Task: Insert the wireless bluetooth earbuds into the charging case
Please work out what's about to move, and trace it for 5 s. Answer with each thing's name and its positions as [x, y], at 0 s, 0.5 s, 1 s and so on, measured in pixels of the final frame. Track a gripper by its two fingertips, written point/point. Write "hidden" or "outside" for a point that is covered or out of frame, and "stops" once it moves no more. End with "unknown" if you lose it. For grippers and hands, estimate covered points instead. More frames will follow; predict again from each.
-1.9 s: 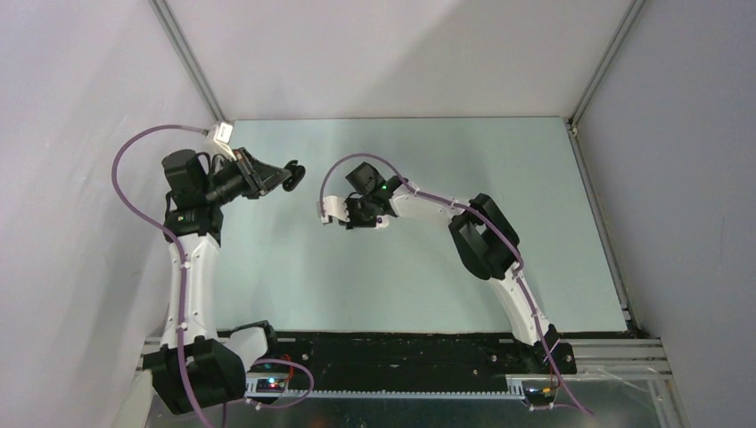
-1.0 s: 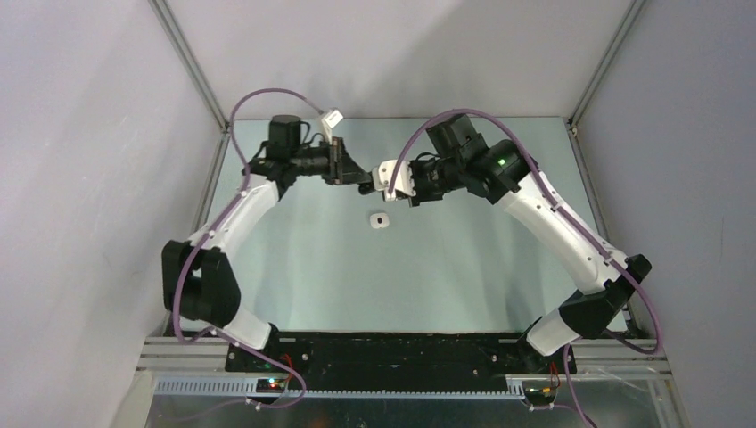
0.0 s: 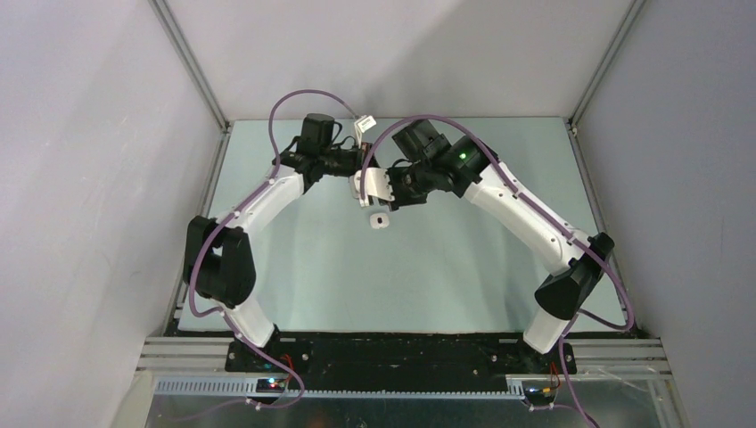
robot's right gripper: [392, 199]/[392, 199] [390, 196]/[390, 196] [391, 197]/[391, 197] [392, 196]/[392, 196] [392, 196]/[392, 196] [391, 196]/[391, 196] [392, 196]/[392, 196] [394, 197]/[394, 194] [396, 200]/[395, 193] [395, 195]/[395, 189] [395, 183]/[395, 183]

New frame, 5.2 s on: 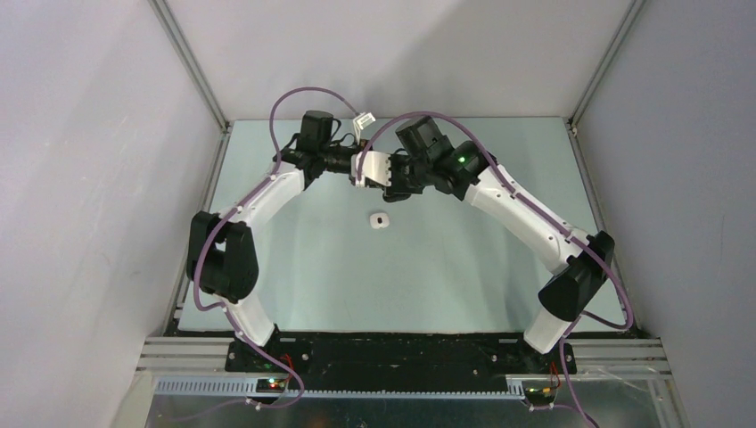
robot's right gripper: [393, 181]/[393, 181] [393, 188]/[393, 178] [390, 190]/[390, 174] [387, 194]/[387, 174] [388, 193]/[388, 172] [384, 193]/[385, 172] [382, 194]/[384, 171] [384, 192]/[386, 170] [384, 192]/[386, 166] [383, 192]/[387, 165] [390, 190]/[394, 163]

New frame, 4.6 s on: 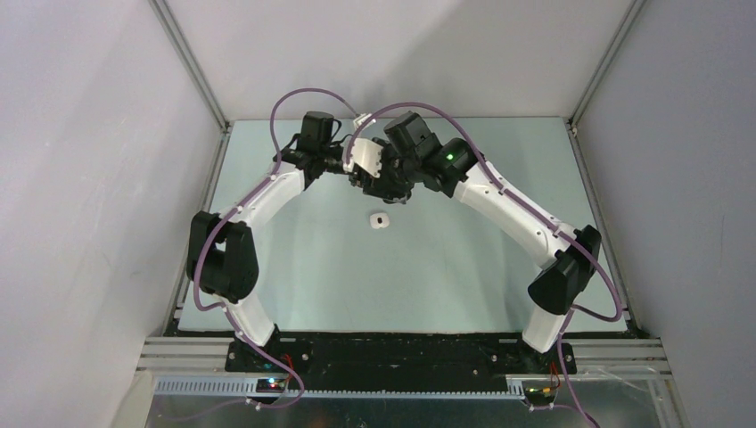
robot's right gripper: [385, 192]/[389, 165] [389, 186]/[394, 161] [403, 186]/[403, 183] [394, 208]/[393, 196] [391, 197]/[390, 185] [390, 196]/[389, 188] [391, 198]/[390, 192] [391, 198]/[391, 192] [388, 187]/[388, 187] [391, 182]/[391, 182] [392, 201]/[392, 188]

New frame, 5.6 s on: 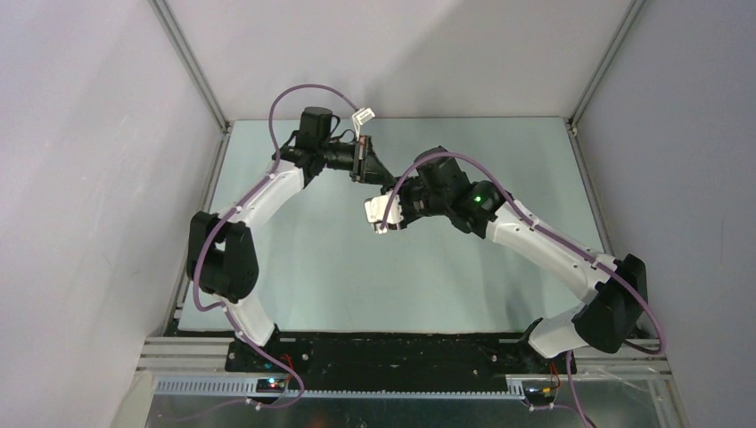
robot's right gripper: [390, 206]/[386, 192] [389, 203]/[387, 188] [389, 196]/[388, 189] [399, 196]/[399, 186] [390, 200]/[389, 187] [388, 205]/[385, 190] [389, 196]/[388, 195] [417, 193]/[416, 192] [392, 208]/[388, 192] [382, 208]/[377, 194] [387, 205]/[382, 190]

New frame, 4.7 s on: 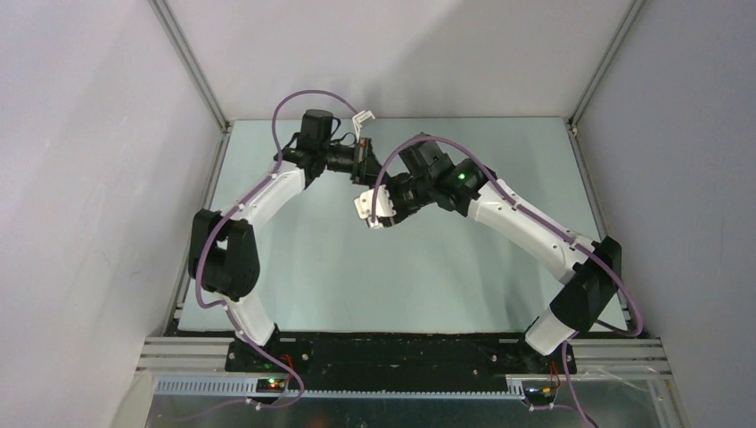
black charging case: hidden hidden [396, 189] hidden hidden hidden [396, 189] [395, 189] [389, 188] [381, 188] [376, 194]
black earbud: hidden hidden hidden hidden hidden hidden hidden [442, 264] [470, 295] [476, 301] hidden
robot's left gripper: [396, 186]/[397, 185] [395, 180]/[397, 180] [395, 183]/[396, 183] [395, 183]/[396, 183] [395, 184]/[396, 184] [395, 183]/[396, 183] [396, 180]/[397, 180] [395, 183]/[396, 183] [387, 183]/[389, 183] [377, 183]/[379, 183] [372, 190]/[373, 189]
robot's right gripper: [385, 210]/[379, 195] [389, 202]/[384, 188] [428, 182]/[426, 169] [401, 196]/[399, 182] [382, 207]/[378, 193] [386, 207]/[380, 192] [401, 199]/[397, 185] [437, 176]/[437, 161] [460, 246]/[462, 236] [482, 295]/[482, 290] [481, 304]/[479, 300]

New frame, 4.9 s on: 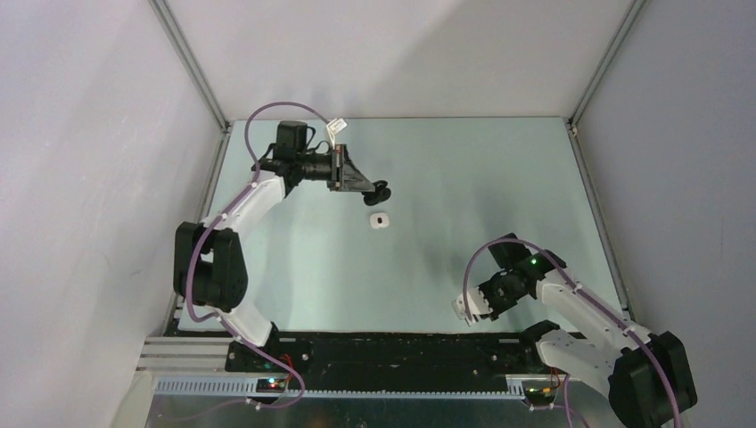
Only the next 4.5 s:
robot's right gripper: [484, 305]/[482, 302] [478, 303]/[475, 299] [480, 301]/[475, 296] [481, 308]/[471, 298] [478, 305]/[473, 298] [473, 267]/[477, 260] [476, 258]/[492, 255] [478, 253]/[488, 242] [481, 281]/[477, 268] [482, 273]/[478, 260]

